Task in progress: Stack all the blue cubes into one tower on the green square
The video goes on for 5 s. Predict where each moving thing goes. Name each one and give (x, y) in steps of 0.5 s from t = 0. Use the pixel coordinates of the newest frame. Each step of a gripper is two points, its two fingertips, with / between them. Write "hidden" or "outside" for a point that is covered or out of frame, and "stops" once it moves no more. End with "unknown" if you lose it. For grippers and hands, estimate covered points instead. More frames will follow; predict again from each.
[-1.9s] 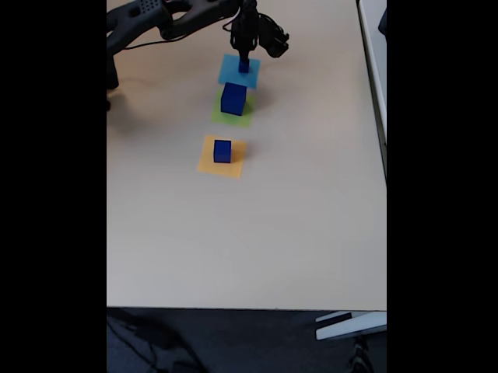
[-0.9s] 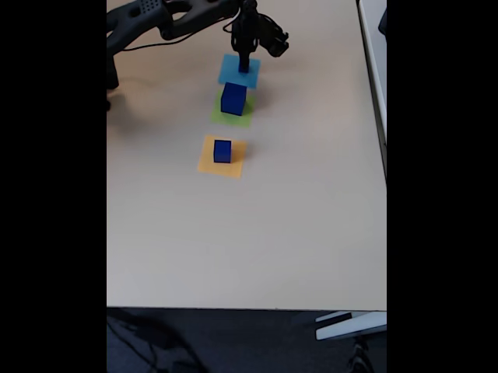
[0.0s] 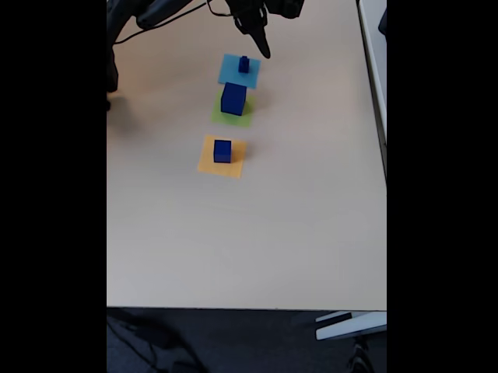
medium blue cube: (223, 152) (223, 152) (223, 152) (223, 152) (223, 152) (223, 152) (223, 152) (223, 153) (224, 153) (226, 153) (230, 128)
gripper: (267, 41)/(270, 58) (266, 65)/(267, 102) (259, 95)/(258, 133) (243, 120)/(246, 156) (235, 124)/(239, 159) (224, 133)/(227, 167) (223, 139)/(224, 167) (224, 146)/(225, 173) (226, 149)/(227, 163) (229, 149)/(229, 160) (237, 122)/(236, 133)

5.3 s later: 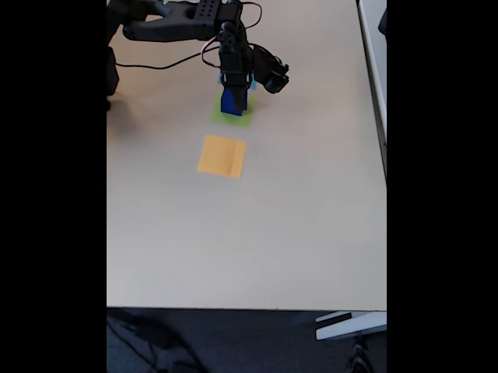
medium blue cube: (237, 97) (238, 80) (238, 79) (240, 82) (237, 85) stops
gripper: (243, 97)/(241, 108) (245, 82)/(241, 93) (245, 78)/(241, 89) (246, 79)/(243, 90) (242, 83)/(239, 94) (241, 85)/(238, 96) (240, 86)/(237, 97) (240, 86)/(237, 97) (240, 86)/(234, 107) (244, 83)/(239, 108) (266, 54)/(265, 90)

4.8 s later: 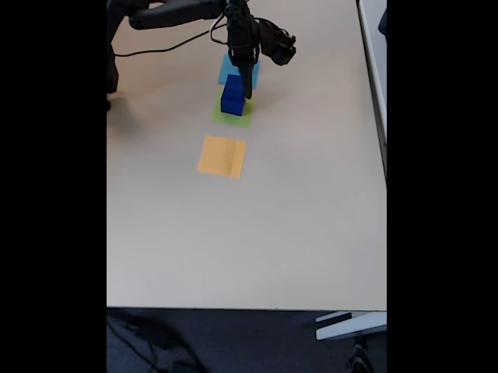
gripper: (254, 71)/(250, 100) (277, 34)/(280, 70) (276, 19)/(284, 54) (278, 16)/(289, 51) (269, 21)/(273, 56) (267, 36)/(270, 69) (260, 43)/(263, 76) (256, 44)/(259, 77) (252, 50)/(255, 82) (251, 52)/(254, 80) (251, 52)/(254, 72)

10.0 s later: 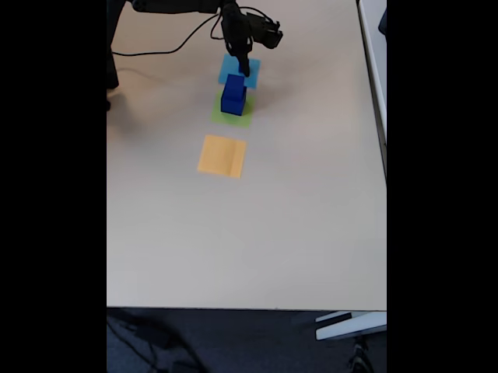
gripper: (247, 59)/(249, 75) (247, 59)/(250, 75) (249, 58)/(251, 70) (249, 58)/(250, 66) (252, 55)/(253, 59) (252, 56)/(253, 65) (251, 57)/(252, 63) (251, 57)/(251, 60) (251, 58)/(251, 59) (250, 55)/(250, 57) (249, 46)/(250, 47)

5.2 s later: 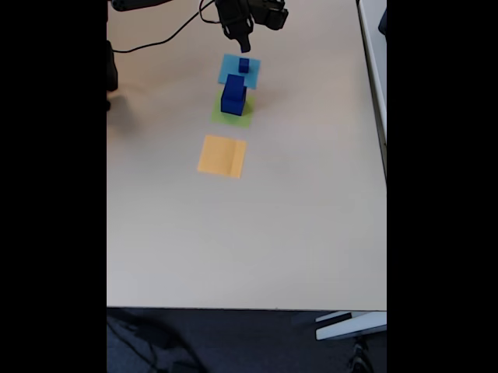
tiny blue cube: (244, 49) (242, 68) (240, 102) (237, 127) (232, 142) (226, 148) (224, 150) stops
gripper: (250, 47)/(251, 49) (249, 67)/(249, 69) (245, 100)/(246, 102) (244, 125)/(244, 127) (237, 140)/(237, 142) (231, 146)/(231, 148) (229, 148)/(229, 150) (229, 148)/(229, 154) (238, 145)/(239, 168) (265, 99)/(272, 132) outside/(322, 22)

